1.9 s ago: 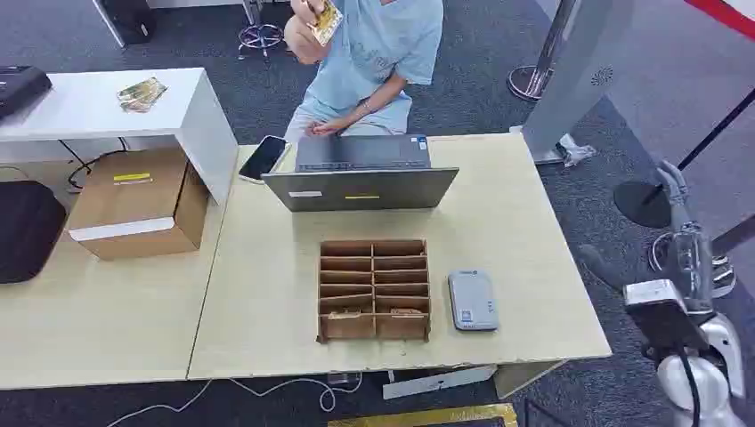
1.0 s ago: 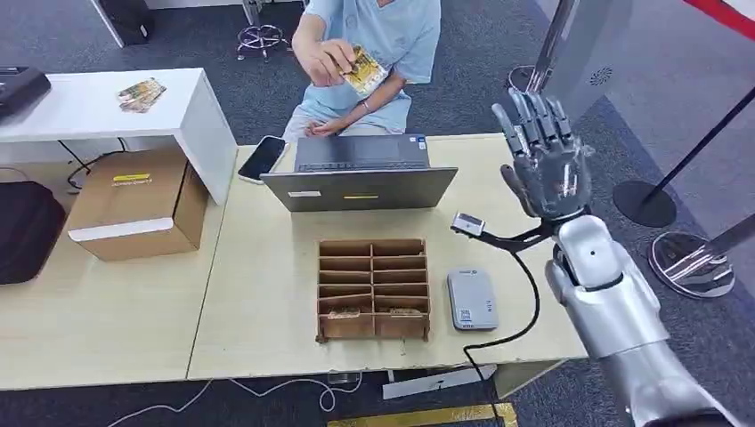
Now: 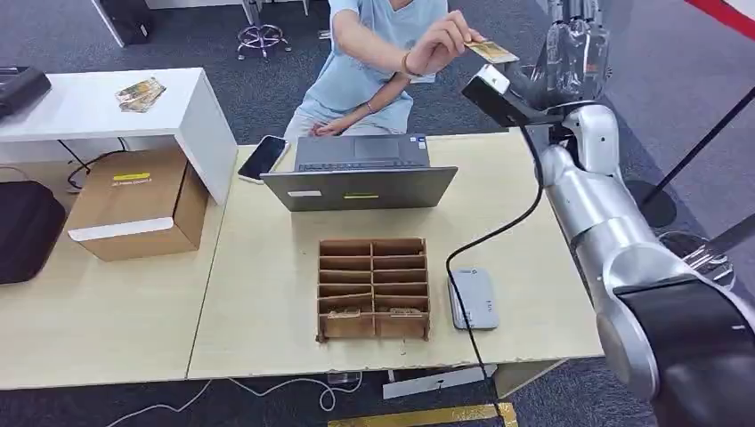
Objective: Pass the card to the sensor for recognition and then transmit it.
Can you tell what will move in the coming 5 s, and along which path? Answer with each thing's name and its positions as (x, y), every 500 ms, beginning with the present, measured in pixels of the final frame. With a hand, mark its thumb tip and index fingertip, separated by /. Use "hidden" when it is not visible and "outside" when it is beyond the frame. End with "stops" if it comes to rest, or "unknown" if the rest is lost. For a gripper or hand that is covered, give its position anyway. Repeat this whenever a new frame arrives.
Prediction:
gold patterned card: (492, 52) (508, 50) (499, 52) (550, 45) (617, 67) (587, 146) (564, 157) (519, 125) (464, 105) (463, 84) (501, 98)
robot hand: (510, 67)/(545, 0) (514, 61)/(518, 32) (504, 57)/(512, 39) (557, 51)/(572, 33) (626, 70)/(646, 55) (597, 146)/(616, 136) (571, 160)/(586, 149) (521, 130)/(530, 117) (465, 110)/(473, 96) (468, 89)/(475, 74) (516, 97)/(529, 85)
human hand on the left: (470, 45)/(483, 39) (486, 45)/(497, 39) (478, 57)/(480, 46) (399, 71)/(408, 65) (395, 121)/(402, 130) stops
human hand on the right: (321, 123)/(310, 131) (323, 123)/(313, 130) (323, 123)/(313, 131) (320, 123)/(309, 130) (319, 101)/(309, 103) (322, 97)/(311, 100) stops

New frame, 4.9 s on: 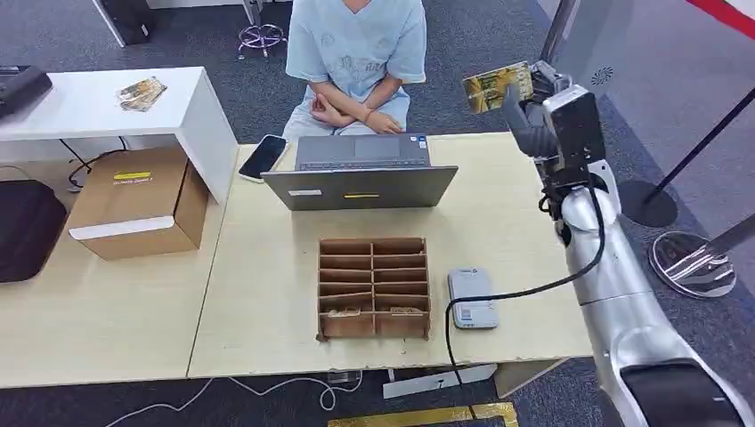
gold patterned card: (498, 87) (514, 140) (531, 192) (531, 226) (527, 256) (497, 257) (484, 261) (480, 261) (487, 260) stops
robot hand: (513, 86)/(526, 74) (529, 140)/(542, 127) (544, 193)/(557, 180) (543, 228)/(556, 217) (538, 257)/(550, 249) (507, 258)/(519, 249) (494, 261)/(505, 252) (490, 261)/(502, 251) (496, 259)/(508, 250) (496, 262)/(508, 252) (499, 266)/(511, 255)

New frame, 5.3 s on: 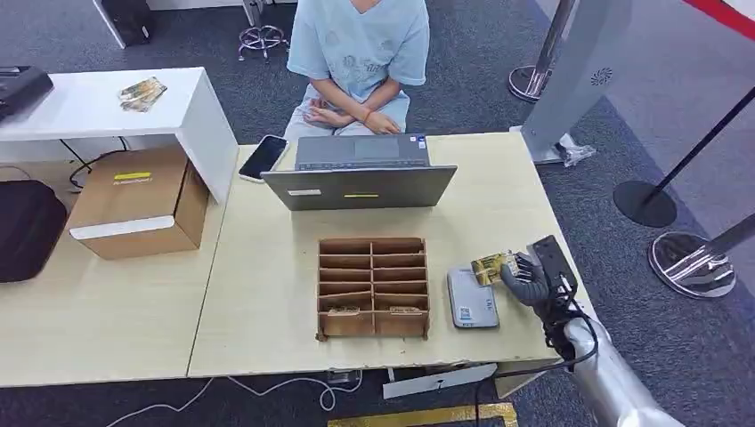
gold patterned card: (494, 268) (494, 272) (494, 277) (498, 280) (493, 281) (510, 264) (535, 215) (506, 121) (445, 58) (430, 66) (418, 73)
robot hand: (504, 268)/(516, 258) (504, 271)/(515, 262) (504, 276)/(513, 265) (507, 279)/(515, 270) (503, 280)/(511, 269) (520, 265)/(530, 255) (545, 217)/(557, 209) (511, 125)/(520, 113) (444, 63)/(447, 48) (428, 71)/(431, 53) (415, 78)/(419, 57)
human hand on the left: (392, 121)/(399, 130) (392, 121)/(399, 130) (392, 121)/(399, 130) (392, 121)/(399, 130) (392, 121)/(399, 130) (392, 121)/(399, 130) (392, 121)/(399, 130) (391, 121)/(398, 130) (387, 112)/(394, 122) (377, 88)/(386, 101) (376, 71)/(386, 87)

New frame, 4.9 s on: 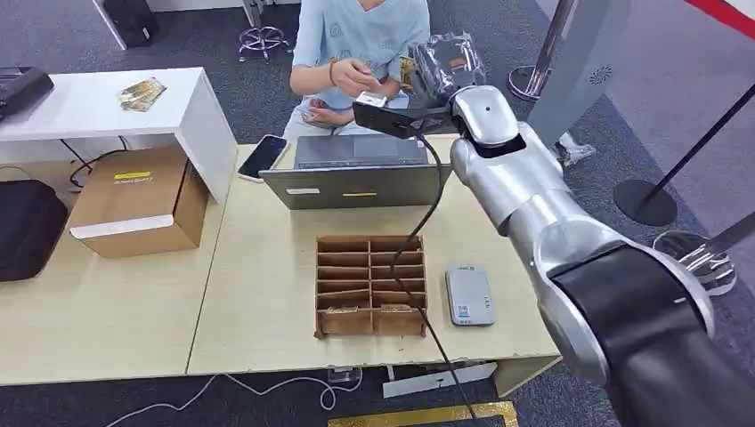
gold patterned card: (418, 73) (418, 73) (415, 71) (381, 48) (373, 127) (235, 54) (169, 73) stops
robot hand: (415, 78)/(419, 57) (416, 78)/(420, 58) (420, 91)/(409, 24) (510, 61)/(527, 0) (665, 182)/(679, 140) (554, 293)/(627, 230) (462, 331)/(472, 272) (424, 351)/(421, 287) (420, 343)/(415, 280) (418, 337)/(412, 275) (424, 335)/(418, 276)
human hand on the left: (369, 70)/(380, 85) (402, 78)/(413, 93) (402, 74)/(412, 90) (370, 52)/(388, 60) (363, 119)/(363, 129) (242, 57)/(232, 54) (254, 64)/(251, 59) (356, 66)/(363, 60) outside outside outside
human hand on the right: (313, 107)/(303, 116) (315, 107)/(306, 116) (315, 107)/(306, 116) (316, 109)/(307, 117) (315, 104)/(308, 111) (314, 106)/(305, 114) (315, 85)/(306, 87) (318, 52)/(310, 47) (316, 58)/(309, 54) (318, 70)/(313, 69) (342, 108)/(337, 115)

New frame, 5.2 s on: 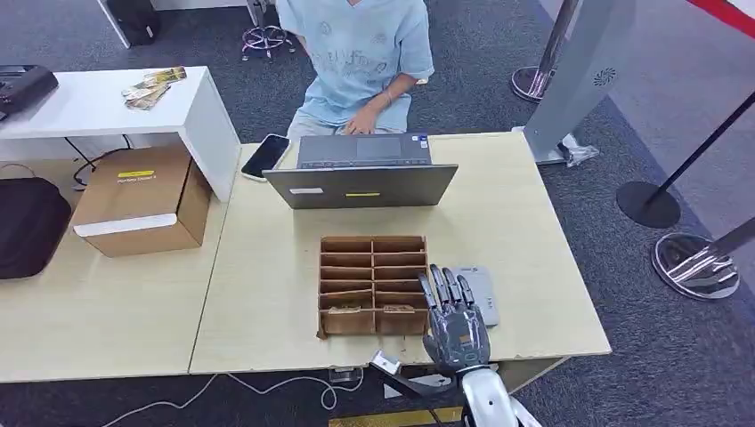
robot hand: (426, 334)/(421, 276) (426, 334)/(422, 276) (426, 328)/(426, 284) (428, 323)/(428, 296) (424, 320)/(423, 292) (419, 318)/(418, 290) (414, 318)/(414, 289) (413, 316)/(412, 292) (413, 313)/(410, 295) stops

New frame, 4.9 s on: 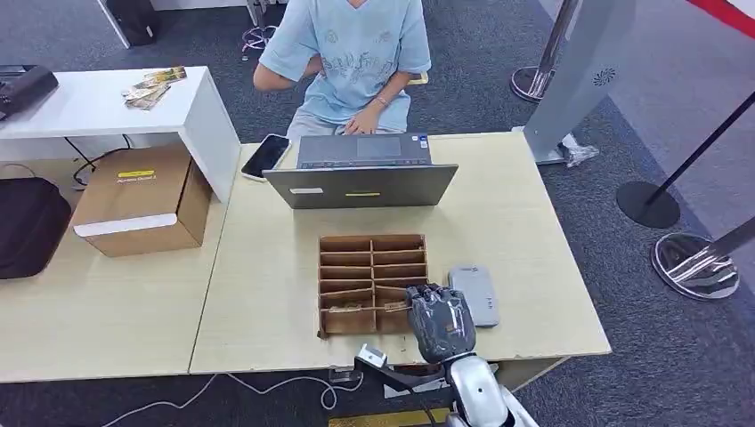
gold patterned card: (399, 307) (399, 307) (399, 307) (398, 307) (399, 304) (403, 290) (405, 275) (395, 161) (377, 57) (403, 46) (415, 55)
robot hand: (412, 311)/(410, 298) (412, 311)/(410, 298) (412, 311)/(410, 298) (411, 311)/(410, 299) (411, 309)/(409, 297) (420, 299)/(419, 285) (432, 289)/(431, 271) (425, 177)/(424, 158) (394, 65)/(392, 48) (416, 51)/(416, 35) (431, 59)/(430, 43)
human hand on the left: (316, 61)/(322, 66) (316, 61)/(322, 66) (316, 61)/(322, 66) (316, 61)/(322, 66) (316, 61)/(322, 66) (316, 61)/(322, 66) (316, 61)/(322, 66) (316, 61)/(322, 66) (319, 69)/(325, 75) (333, 51)/(341, 62) (386, 51)/(390, 62)
human hand on the right: (352, 123)/(346, 133) (352, 123)/(346, 133) (352, 123)/(346, 133) (352, 122)/(346, 131) (356, 119)/(351, 127) stops

